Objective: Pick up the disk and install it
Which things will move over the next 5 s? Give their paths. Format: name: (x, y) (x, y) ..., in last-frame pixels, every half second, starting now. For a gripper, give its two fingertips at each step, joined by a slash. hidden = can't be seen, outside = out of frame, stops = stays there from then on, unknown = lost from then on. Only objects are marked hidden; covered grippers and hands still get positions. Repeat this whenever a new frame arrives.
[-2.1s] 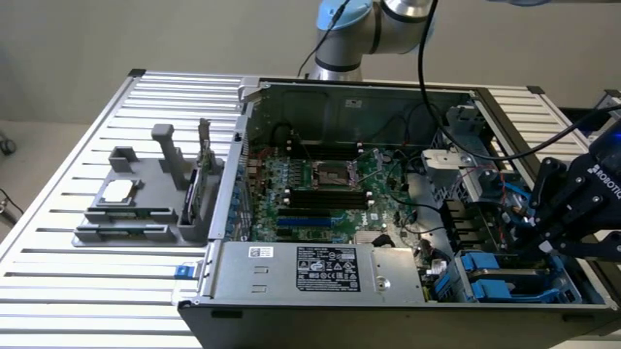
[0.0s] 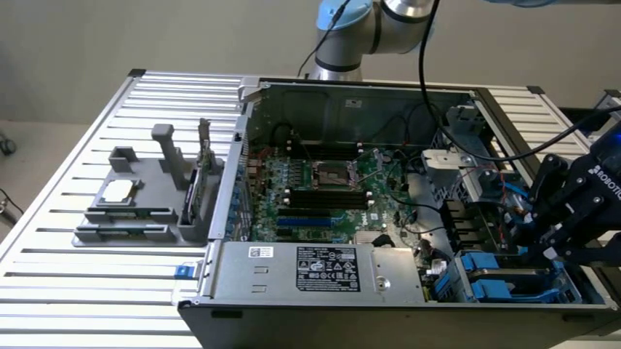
gripper: (522, 264)/(514, 248) (529, 261)/(518, 241) (532, 261)/(521, 240) (538, 255)/(527, 234) (539, 248)/(527, 227) (524, 253)/(513, 231) (506, 252)/(496, 230) (502, 251)/(492, 229) (502, 251)/(492, 229) (502, 251)/(492, 229) (499, 247)/(493, 232)

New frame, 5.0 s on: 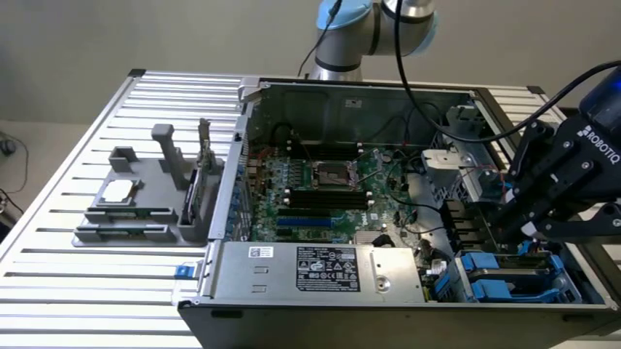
gripper: (499, 247)/(493, 232) (495, 236)/(489, 222) (504, 236)/(498, 222) (510, 238)/(504, 224) (515, 240)/(508, 226) (517, 242)/(511, 229) (517, 244)/(510, 230) (513, 242)/(507, 229) stops

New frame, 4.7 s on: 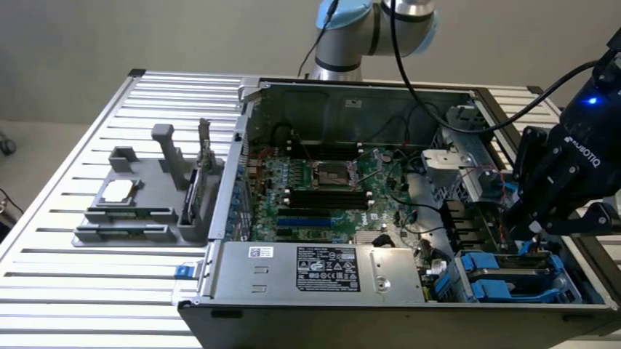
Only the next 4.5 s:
gripper: (512, 242)/(505, 229) (512, 243)/(505, 230) (510, 239)/(507, 233) (510, 239)/(507, 234) (510, 239)/(507, 234) (510, 239)/(507, 235) (510, 243)/(508, 239) (507, 248)/(505, 244) (506, 250)/(504, 245) (508, 254)/(505, 250)

